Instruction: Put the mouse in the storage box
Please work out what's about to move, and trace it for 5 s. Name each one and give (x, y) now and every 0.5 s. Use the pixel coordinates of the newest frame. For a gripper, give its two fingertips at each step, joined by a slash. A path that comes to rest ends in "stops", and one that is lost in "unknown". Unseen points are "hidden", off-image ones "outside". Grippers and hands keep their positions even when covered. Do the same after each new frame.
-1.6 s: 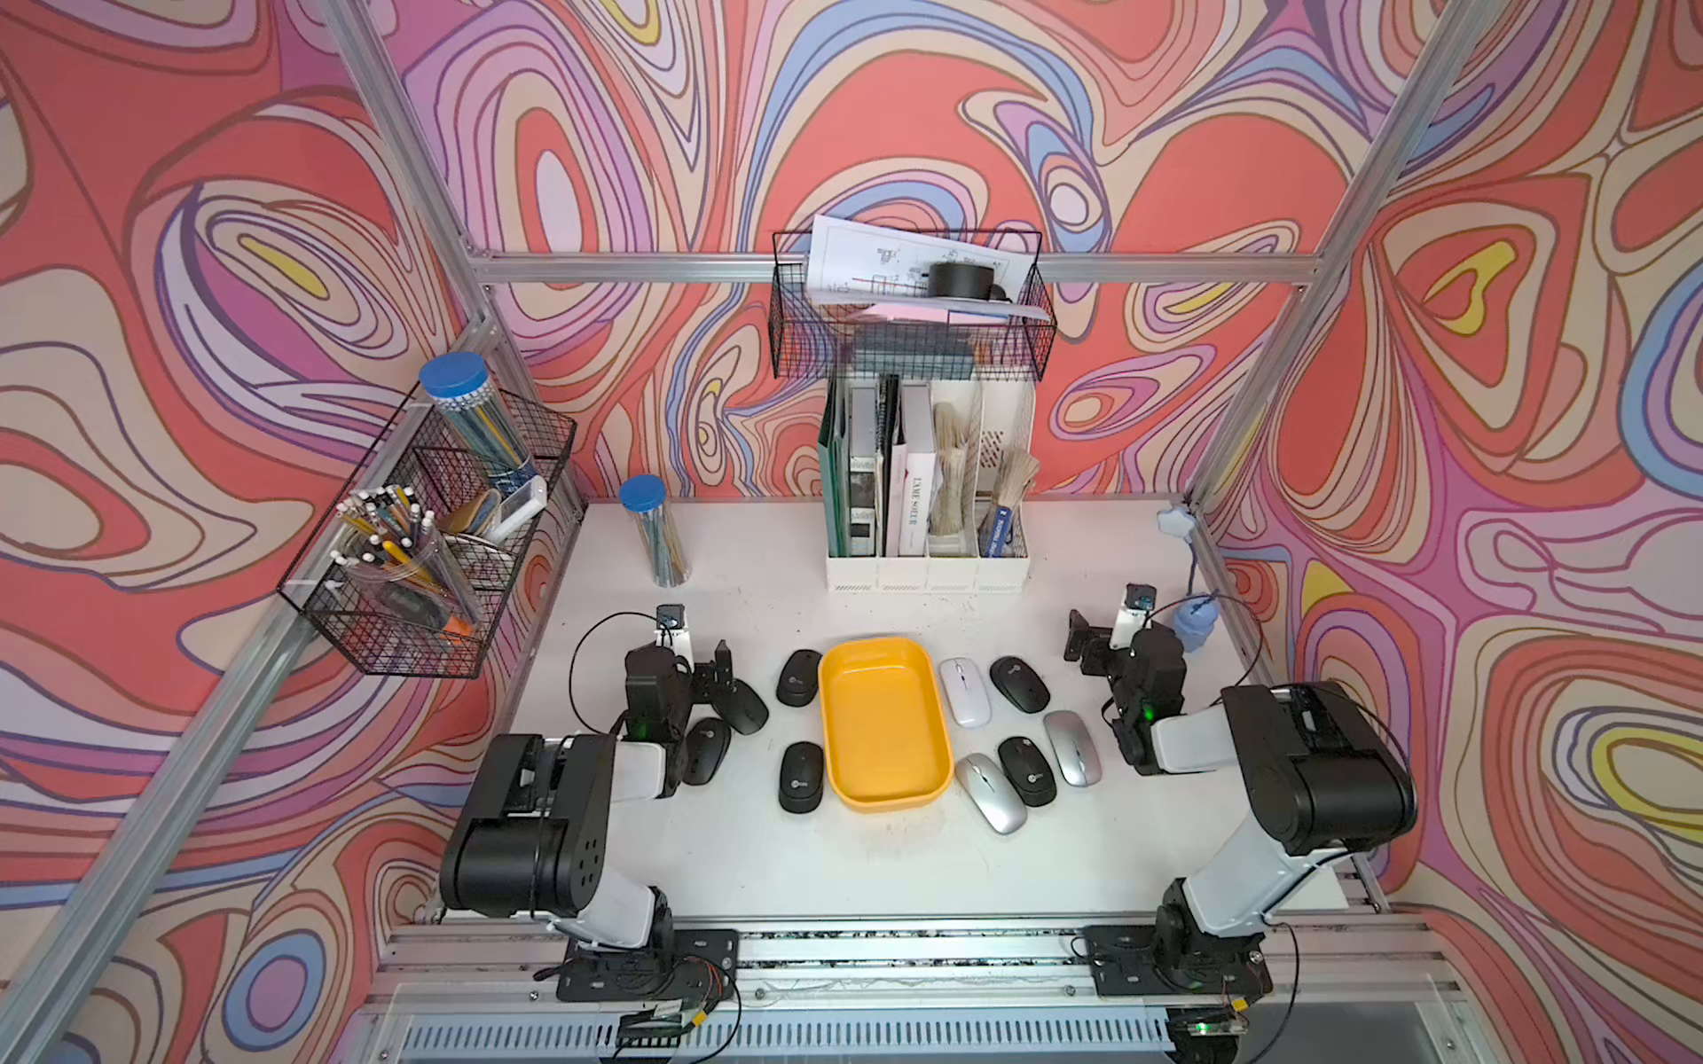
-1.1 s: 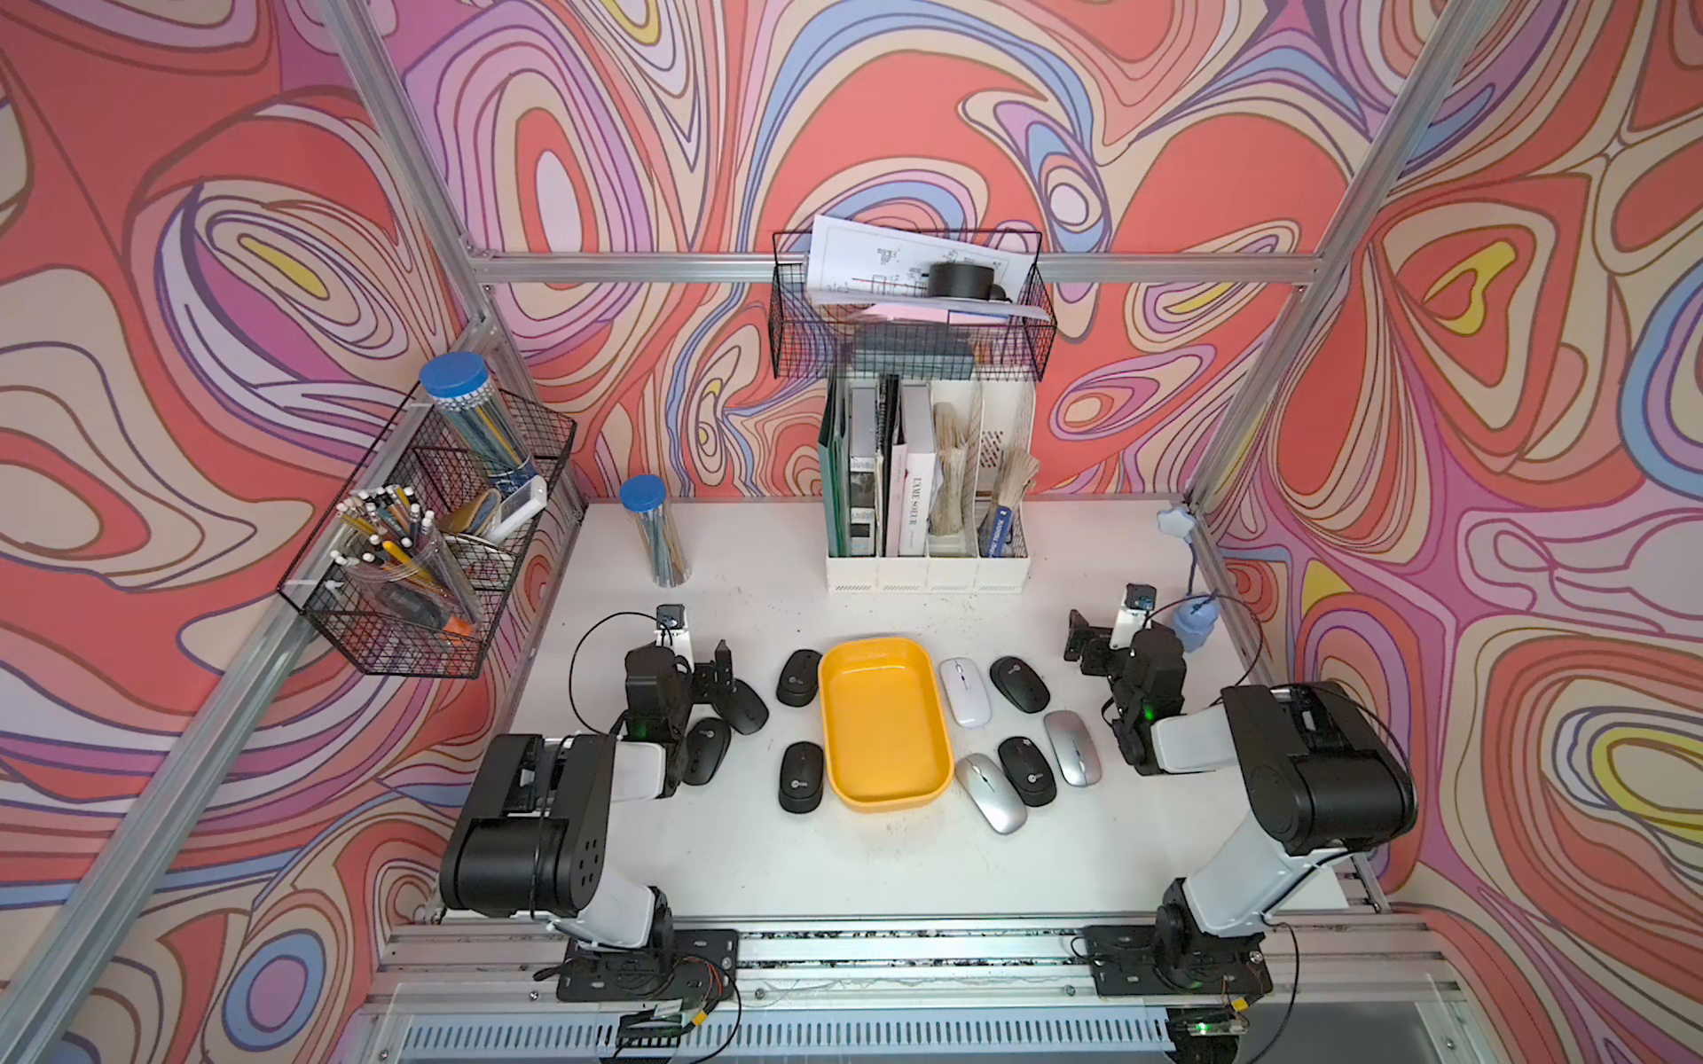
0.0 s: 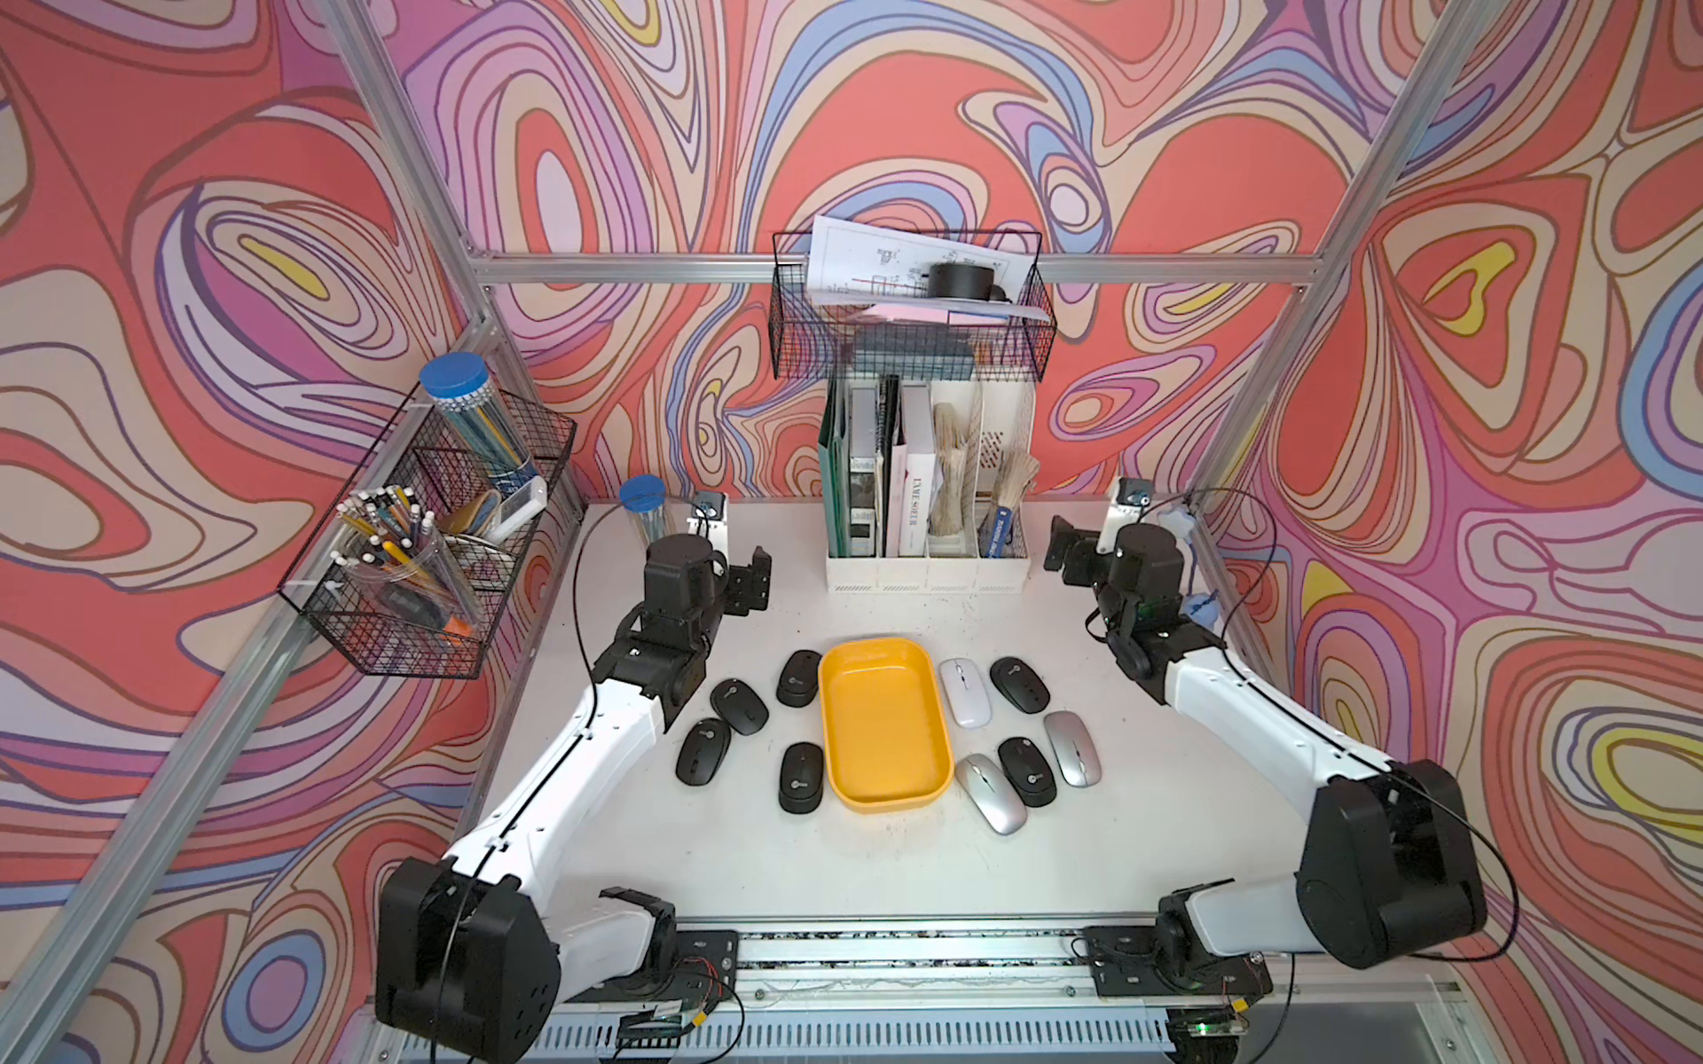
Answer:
white mouse: (963, 692) (963, 692) (963, 692) (963, 692) (965, 692) (966, 692) (968, 689) (953, 682) (915, 675) (876, 703) (871, 714)
robot's left gripper: (685, 540)/(757, 550) (645, 614)/(697, 594) (674, 647)/(723, 630) (779, 685)/(817, 673) (816, 700)/(853, 691) (834, 706)/(871, 698) (835, 707)/(872, 698) (817, 703)/(854, 695) (770, 708)/(807, 695) (753, 706)/(787, 689) (762, 725)/(794, 706)
robot's right gripper: (1057, 522)/(1126, 529) (1037, 598)/(1084, 605) (963, 636)/(1011, 630) (945, 688)/(991, 683) (939, 693)/(988, 688) (940, 698)/(988, 692) (948, 700)/(985, 694) (948, 682)/(985, 676) (893, 671)/(932, 660) (842, 709)/(880, 699) (844, 718)/(882, 710)

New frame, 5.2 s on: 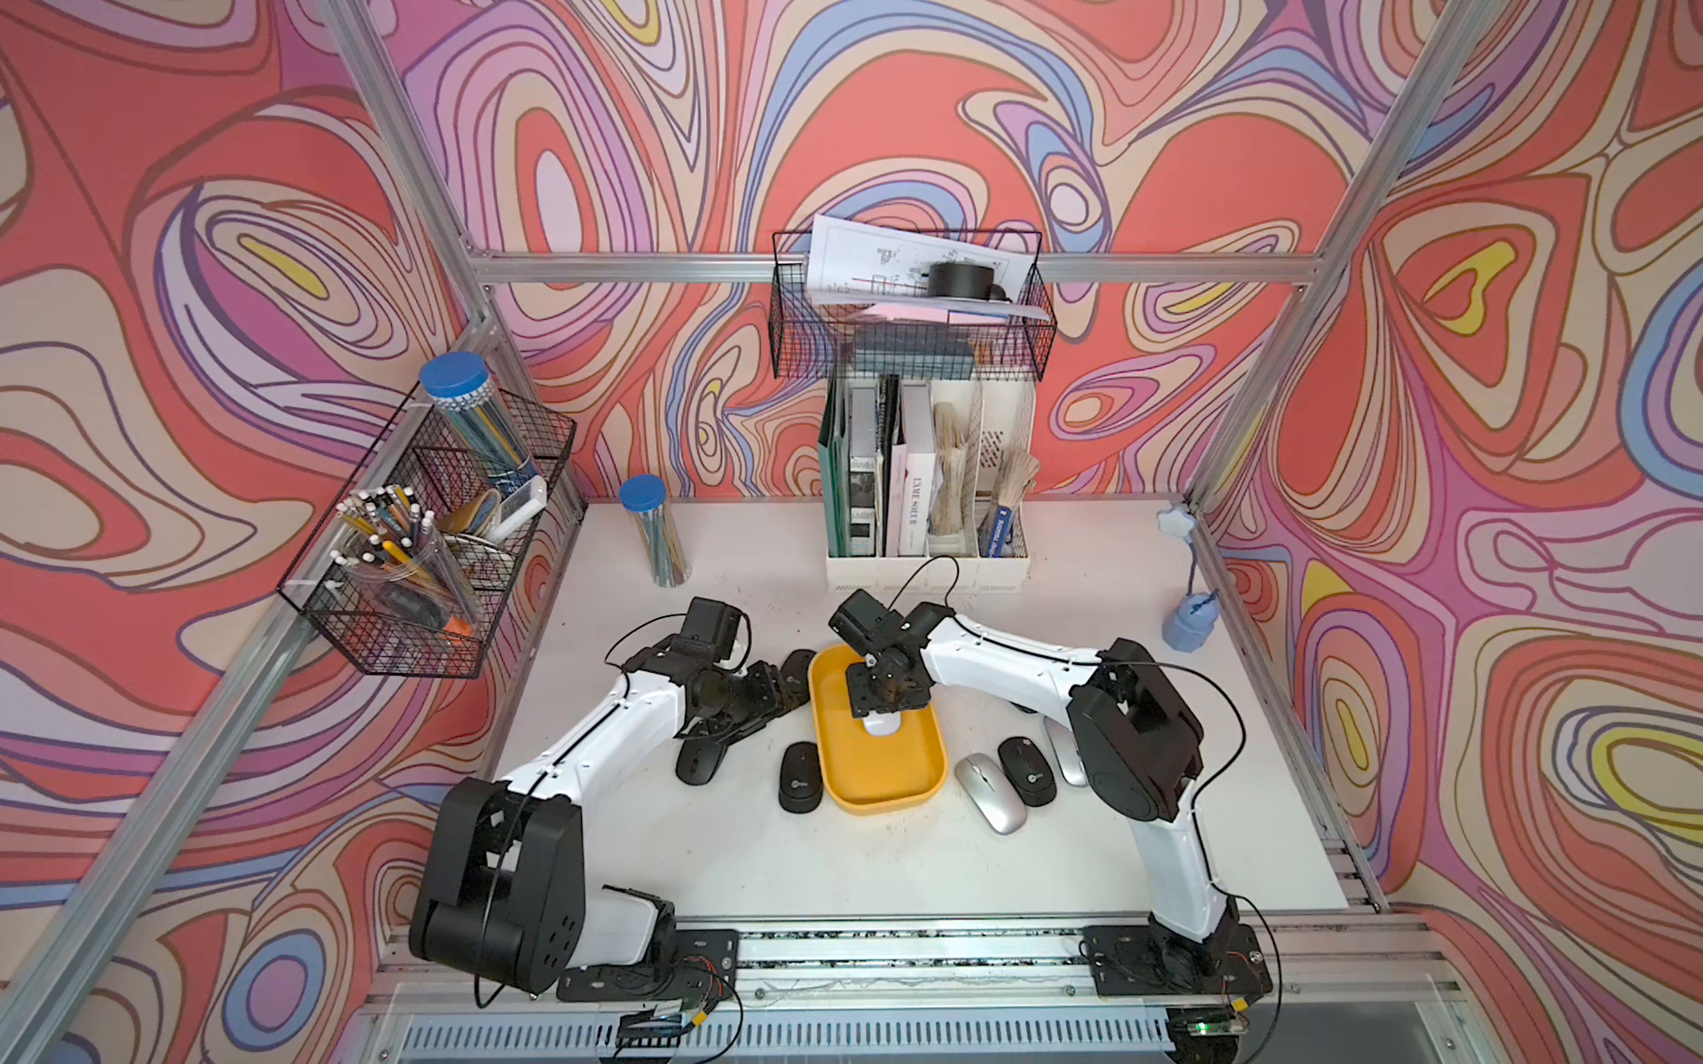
robot's left gripper: (764, 723)/(796, 704) (766, 723)/(798, 704) (771, 724)/(803, 704) (807, 716)/(841, 701) (806, 717)/(842, 703) (775, 657)/(821, 654) (752, 653)/(800, 657) (759, 669)/(805, 675) (771, 670)/(819, 678) stops
robot's right gripper: (857, 705)/(894, 699) (881, 704)/(918, 700) (888, 705)/(926, 704) (883, 704)/(922, 701) (881, 704)/(926, 698) (875, 668)/(923, 663) (868, 692)/(917, 678) (853, 696)/(899, 682) (859, 697)/(905, 680) stops

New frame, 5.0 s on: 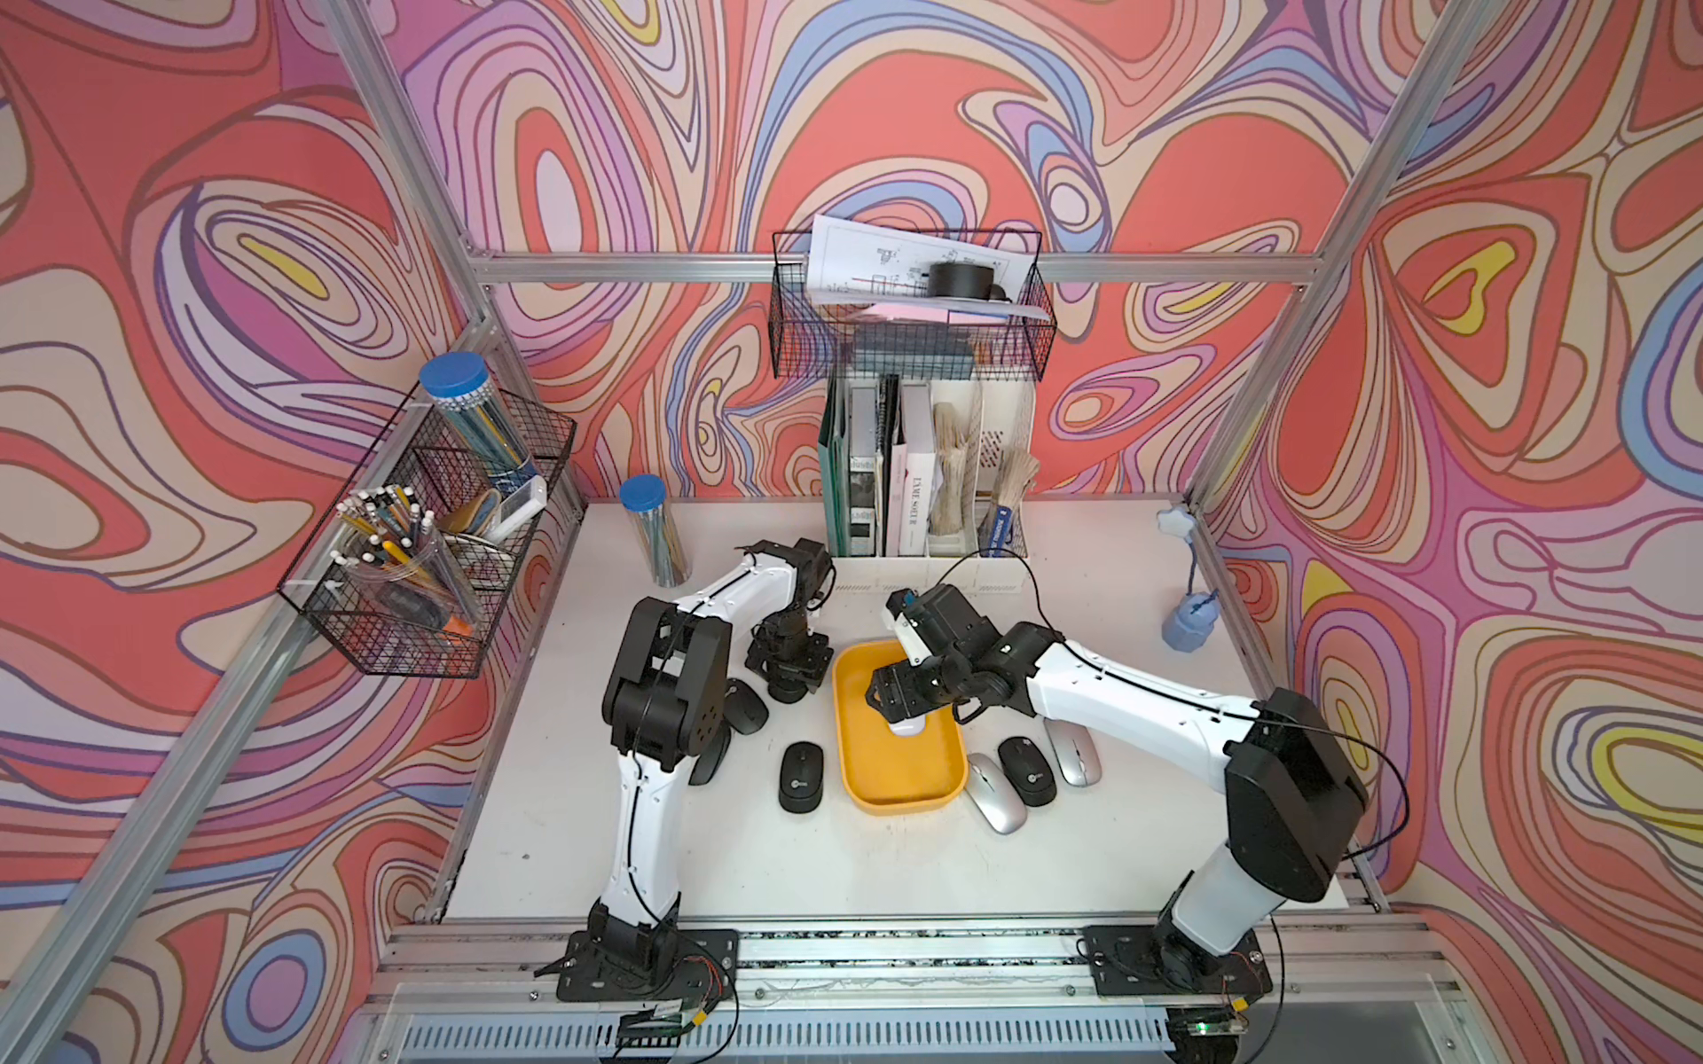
black mouse: (790, 676) (780, 674) (776, 669) (802, 667) (857, 679) (881, 687) stops
robot's left gripper: (773, 679)/(815, 690) (776, 678)/(809, 687) (756, 660)/(795, 667) (789, 670)/(830, 672) (846, 685)/(888, 685) (866, 692)/(906, 690) (861, 696)/(900, 693) stops
robot's right gripper: (870, 698)/(914, 682) (867, 704)/(909, 691) (851, 706)/(890, 693) (888, 692)/(927, 683) (923, 679)/(963, 676) (941, 687)/(984, 685) (944, 692)/(988, 690) (944, 693)/(988, 691) (943, 697)/(986, 695) (941, 696)/(984, 694) (926, 706)/(964, 706)

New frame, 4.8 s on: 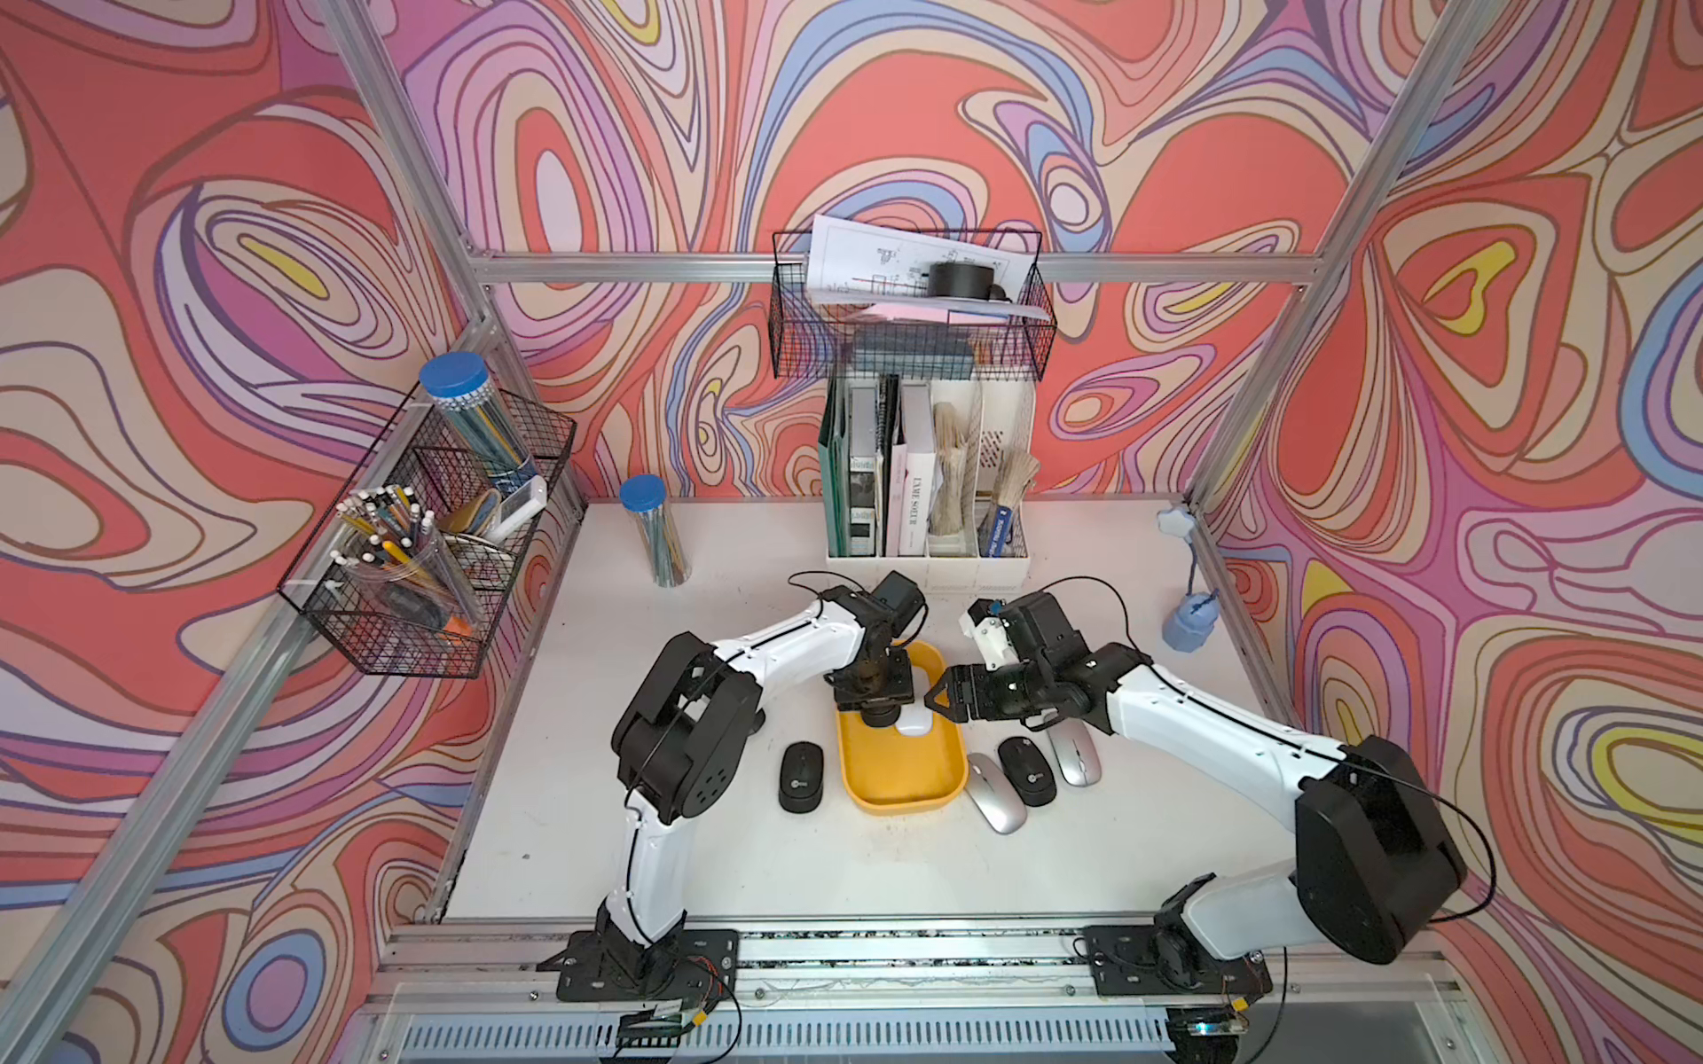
robot's left gripper: (864, 707)/(903, 702) (863, 708)/(902, 703) (860, 709)/(906, 704) (863, 701)/(913, 697) (881, 692)/(934, 691) (909, 700)/(958, 699) (904, 695)/(953, 694) (906, 696)/(953, 693) (908, 698)/(955, 694) (911, 703)/(957, 696) (921, 696)/(965, 686)
robot's right gripper: (929, 701)/(968, 700) (926, 706)/(964, 706) (928, 707)/(967, 707) (936, 702)/(977, 701) (979, 660)/(1042, 654) (984, 677)/(1046, 661) (990, 700)/(1048, 680) (1000, 680)/(1054, 668) (1006, 683)/(1047, 680) (1013, 687)/(1050, 686) (992, 669)/(1030, 666)

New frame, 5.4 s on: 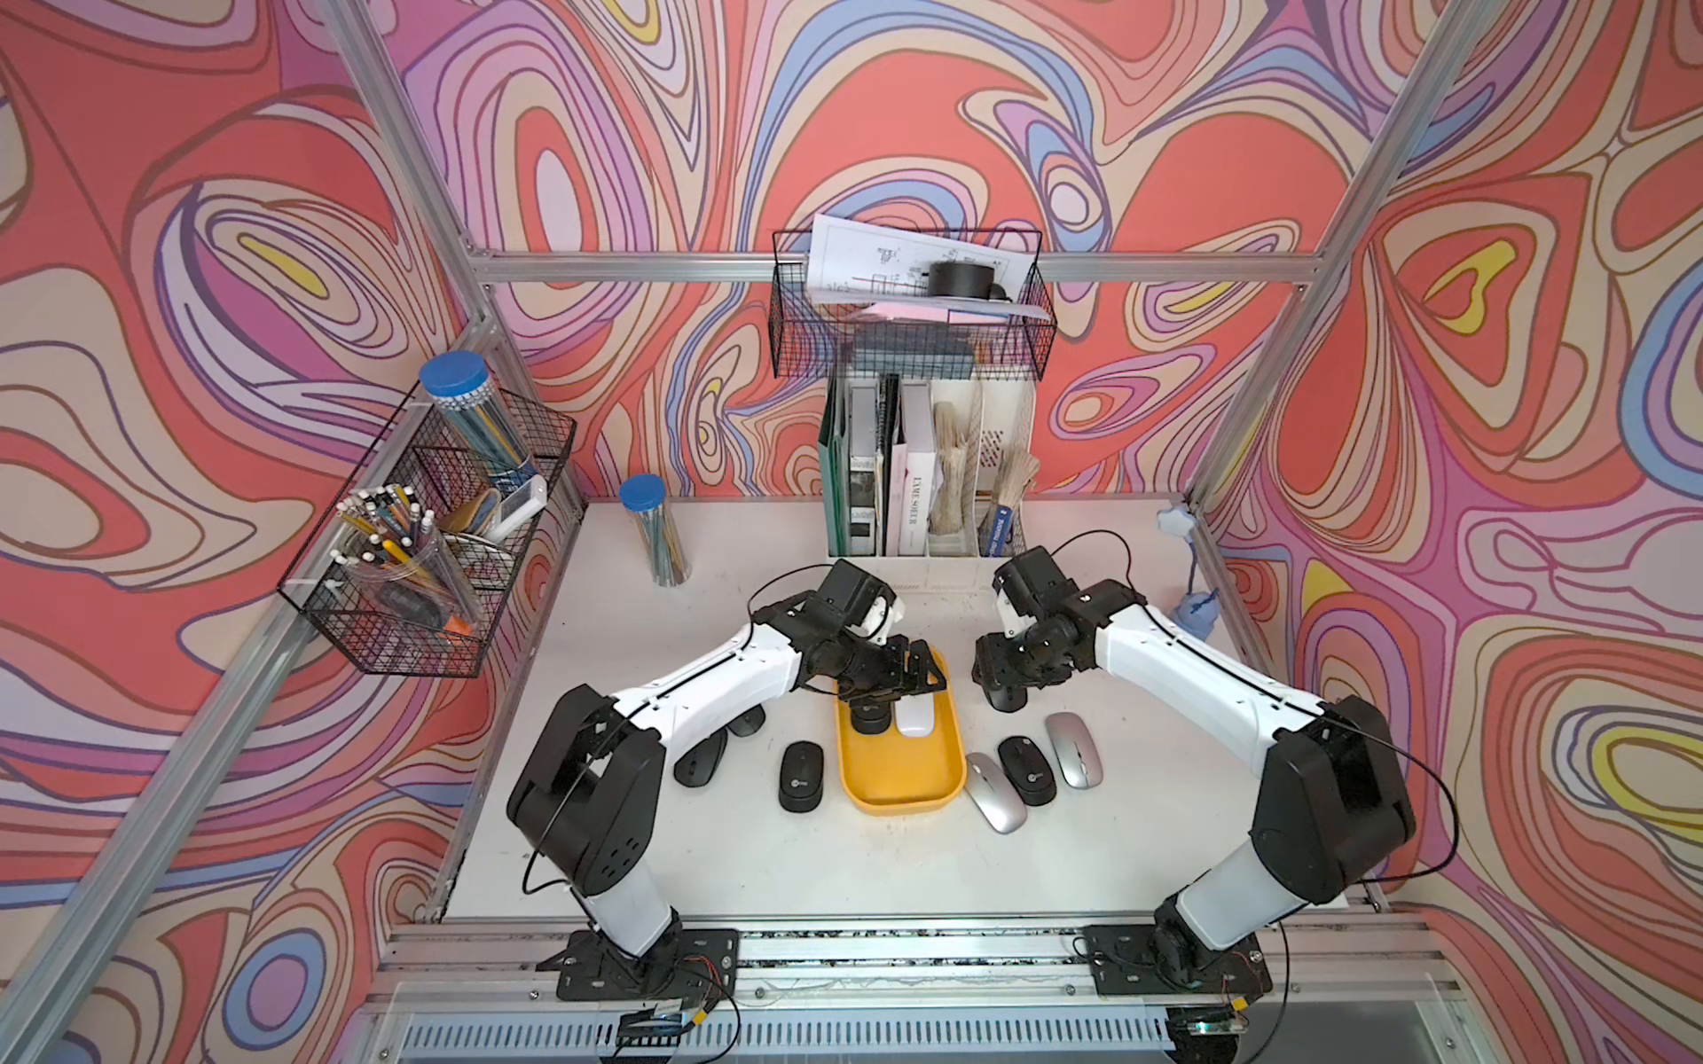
black mouse: (1003, 681) (942, 717) (905, 739) (886, 754) (878, 761) stops
robot's left gripper: (900, 696)/(944, 686) (809, 692)/(857, 680) (760, 725)/(810, 707) (751, 734)/(802, 716) (750, 738)/(801, 720) (754, 740)/(804, 721) (769, 744)/(816, 725) (771, 746)/(817, 727) (805, 752)/(852, 740) (825, 758)/(872, 749) (831, 758)/(877, 749)
robot's right gripper: (977, 677)/(1016, 674) (916, 722)/(956, 711) (877, 731)/(919, 728) (866, 745)/(908, 745) (857, 755)/(898, 756) (850, 757)/(894, 759) (849, 762)/(895, 762) (874, 720)/(926, 722) (1052, 701)/(1110, 717) (1046, 736)/(1105, 747) (1045, 748)/(1104, 758)

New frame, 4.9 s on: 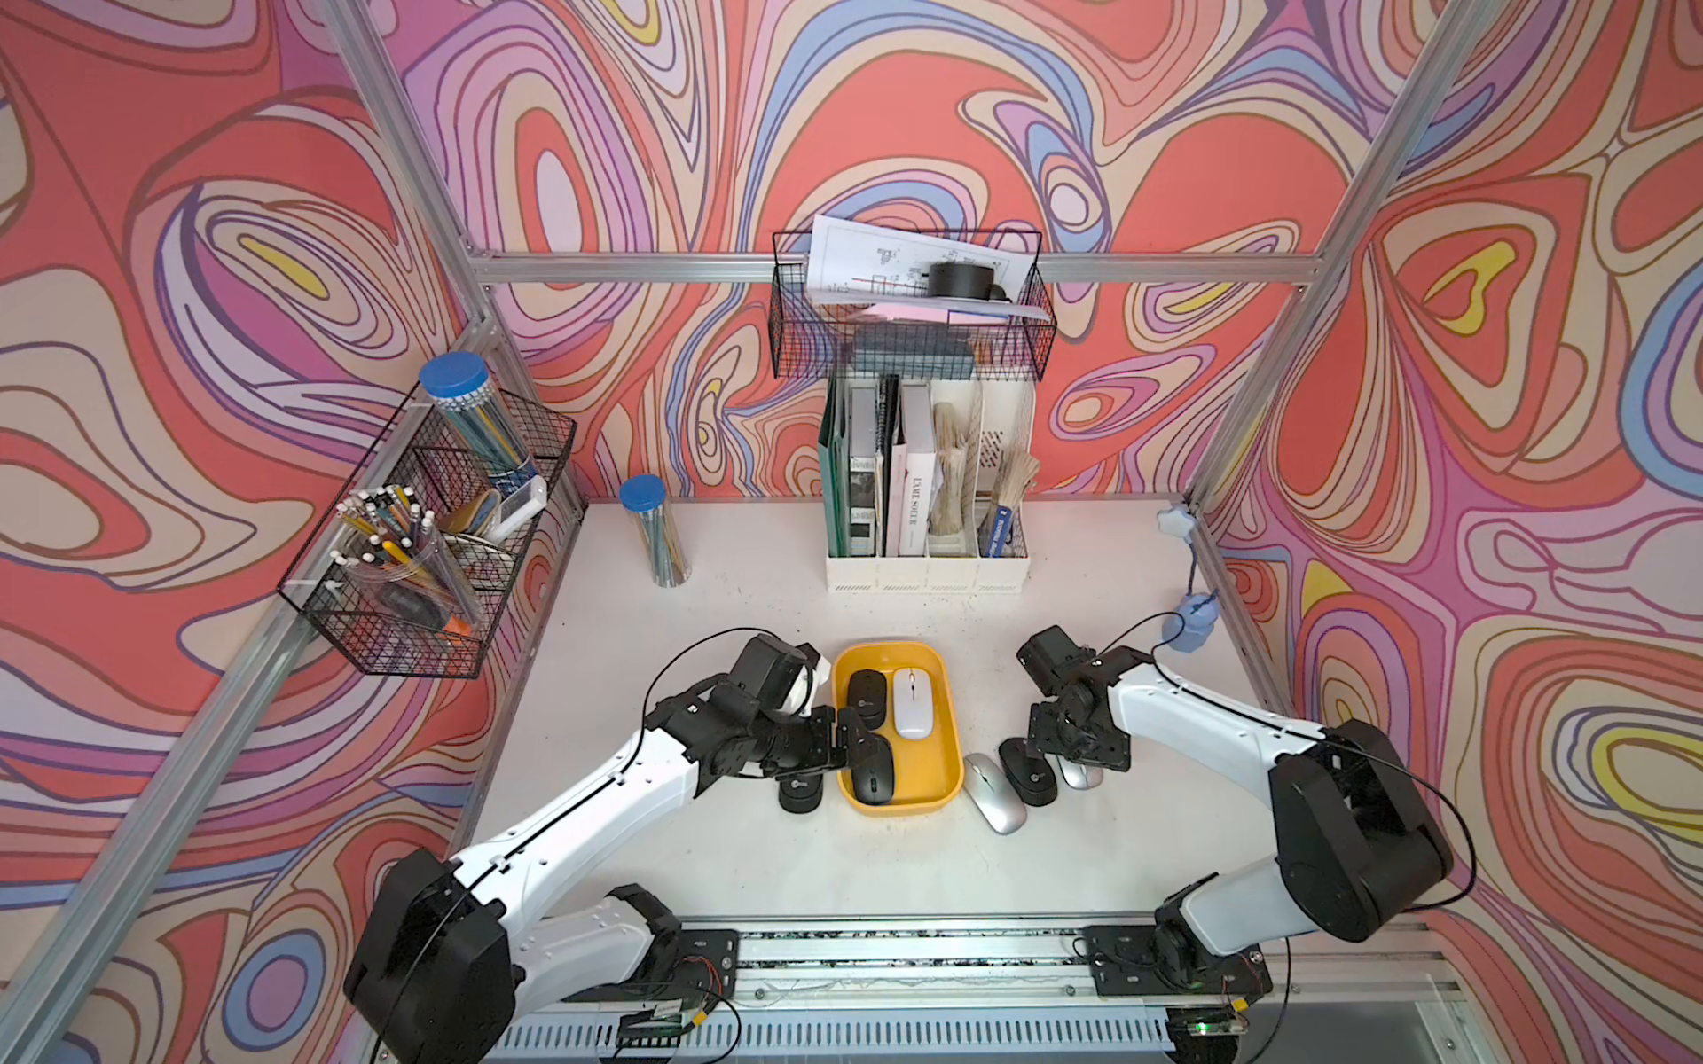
silver mouse: (1072, 747) (1074, 749) (1073, 750) (1070, 750) (1072, 750) (1079, 735) (1044, 721) (945, 720) (907, 733) (916, 743) (916, 747)
robot's left gripper: (830, 758)/(876, 749) (831, 759)/(878, 750) (832, 758)/(878, 749) (873, 744)/(919, 739) (951, 734)/(996, 734) (968, 749)/(1013, 752) (934, 709)/(978, 706) (842, 689)/(884, 674) (786, 718)/(827, 699) (786, 743)/(826, 722) (786, 743)/(826, 722)
robot's right gripper: (1044, 748)/(1103, 757) (1049, 746)/(1106, 756) (1053, 738)/(1094, 752) (1049, 742)/(1095, 758) (1052, 747)/(1092, 761) (1057, 729)/(1098, 743) (1030, 709)/(1072, 718) (920, 715)/(961, 714) (882, 734)/(922, 729) (897, 744)/(936, 737) (895, 749)/(934, 742)

